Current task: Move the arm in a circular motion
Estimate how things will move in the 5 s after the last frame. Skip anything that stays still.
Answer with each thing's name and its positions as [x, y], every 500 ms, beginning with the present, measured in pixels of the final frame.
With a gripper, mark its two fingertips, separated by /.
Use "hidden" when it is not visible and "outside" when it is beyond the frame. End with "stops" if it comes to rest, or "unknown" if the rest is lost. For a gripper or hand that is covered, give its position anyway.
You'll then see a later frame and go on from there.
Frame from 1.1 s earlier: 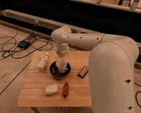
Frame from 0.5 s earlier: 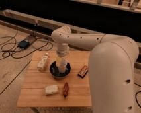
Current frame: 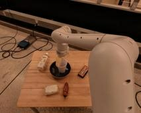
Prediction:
robot's right gripper: [58, 68]/[67, 58] [58, 68]/[67, 58] [58, 68]/[67, 58] [58, 70]/[66, 59] [66, 72]/[75, 62] [81, 65]/[91, 57] [80, 58]/[89, 50] [70, 54]/[77, 45] [57, 57]/[61, 47] [47, 68]/[48, 55] [53, 77]/[54, 62]

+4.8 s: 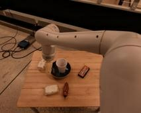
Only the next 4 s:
robot's right gripper: [48, 75]/[49, 61] [62, 78]/[67, 63] [84, 75]/[92, 62] [90, 63]/[99, 54] [81, 54]/[88, 45] [66, 54]/[71, 44] [53, 61]/[53, 50] [54, 71]/[52, 57] [64, 73]/[65, 59]

